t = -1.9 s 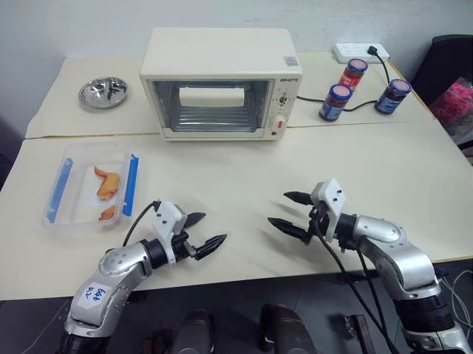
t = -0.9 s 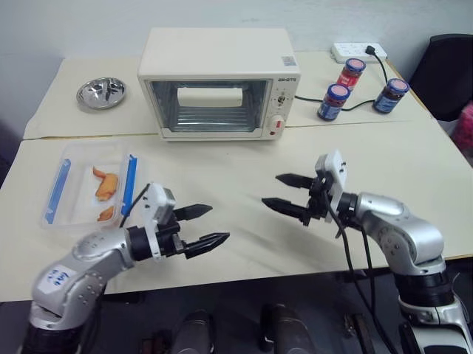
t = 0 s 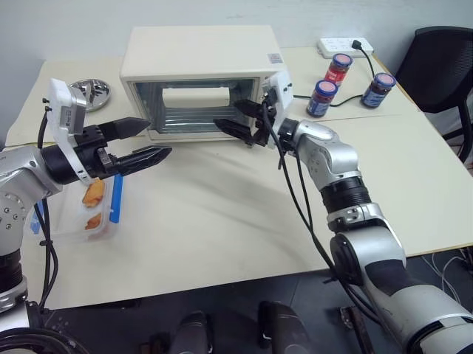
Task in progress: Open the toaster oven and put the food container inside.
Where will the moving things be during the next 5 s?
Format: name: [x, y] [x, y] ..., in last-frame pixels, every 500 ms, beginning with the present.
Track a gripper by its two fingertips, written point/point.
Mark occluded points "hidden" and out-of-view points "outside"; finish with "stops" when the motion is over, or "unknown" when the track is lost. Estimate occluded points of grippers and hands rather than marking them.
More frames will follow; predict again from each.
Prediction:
glass toaster oven door: [197, 107] [194, 116] [192, 127] [197, 135] [207, 154] [214, 162] [216, 162] stops
clear food container with blue clips: [76, 193] [74, 195] [72, 196] [76, 194] [84, 190] [92, 186] [97, 183] stops
large chicken wing: [92, 191] [90, 192] [88, 193] [92, 191] [100, 187] [107, 184] [111, 182] stops
small chicken piece: [93, 221] [91, 224] [88, 225] [92, 223] [100, 217] [107, 213] [111, 211] stops
left gripper: [151, 122]/[172, 148] [139, 102]/[164, 126] [153, 97]/[163, 106] [171, 112]/[176, 115] [194, 154]/[198, 158] [205, 164]/[209, 167] [138, 146]/[160, 141] [68, 176]/[82, 180] [58, 204]/[66, 208] [70, 215]/[74, 221] [76, 219]/[78, 223]
right gripper: [234, 103]/[214, 121] [221, 114]/[202, 136] [218, 130]/[200, 154] [228, 142]/[211, 167] [267, 161]/[250, 188] [276, 160]/[259, 190] [275, 154]/[265, 188] [261, 154]/[255, 189] [256, 160]/[251, 193] [252, 162]/[247, 195] [253, 165]/[247, 198]

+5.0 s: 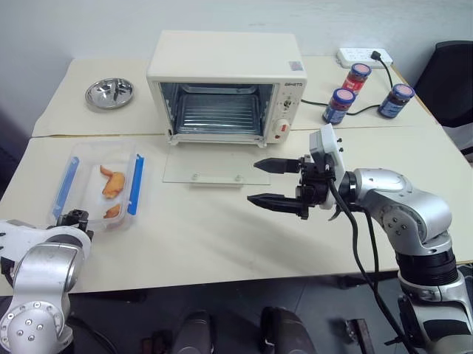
glass toaster oven door: [217, 164] [212, 166] [217, 166] [218, 166] [215, 166] [214, 165] [213, 165] [210, 165] [209, 165] [203, 166] [198, 167]
clear food container with blue clips: [100, 184] [97, 179] [116, 169] [170, 157] [200, 148] [210, 144] [209, 141] [206, 140] [207, 136] [203, 114] [195, 103]
large chicken wing: [113, 183] [117, 190] [133, 185] [179, 179] [207, 169] [219, 160] [217, 157] [215, 156] [214, 154] [210, 124] [203, 109]
small chicken piece: [112, 212] [96, 215] [101, 198] [146, 180] [173, 167] [180, 158] [181, 150] [179, 149] [178, 147] [179, 121] [174, 108]
left gripper: [76, 219]/[78, 223] [66, 215]/[68, 219] [82, 186]/[85, 191] [133, 158]/[135, 162] [167, 140]/[168, 144] [181, 124]/[183, 128] [162, 104]/[164, 108] [171, 151]/[174, 155] [187, 163]/[189, 166] [191, 134]/[193, 137] [174, 114]/[177, 118]
right gripper: [253, 165]/[247, 198] [259, 161]/[251, 194] [272, 161]/[263, 192] [283, 165]/[271, 195] [288, 166]/[274, 196] [294, 168]/[277, 197] [290, 168]/[278, 190] [259, 177]/[256, 183] [233, 174]/[231, 176] [237, 136]/[235, 138] [248, 135]/[247, 138]

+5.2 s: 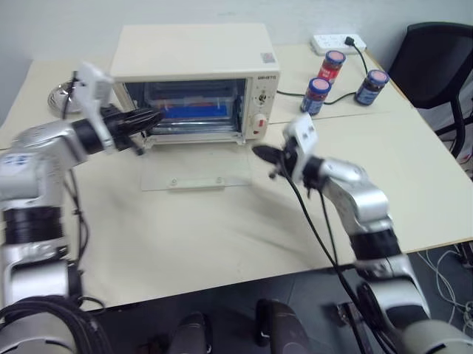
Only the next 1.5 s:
glass toaster oven door: [197, 167] [205, 166] [204, 142] [202, 106]
clear food container with blue clips: [191, 103] [203, 102] stops
large chicken wing: [200, 108] [211, 108] stops
small chicken piece: [170, 108] [181, 108] stops
left gripper: [163, 111]/[166, 114] [119, 129]/[134, 156] [112, 129]/[131, 166] [109, 125]/[129, 163]
right gripper: [253, 148]/[252, 150] [257, 196]/[256, 198] [258, 160]/[257, 162] [270, 114]/[268, 117]

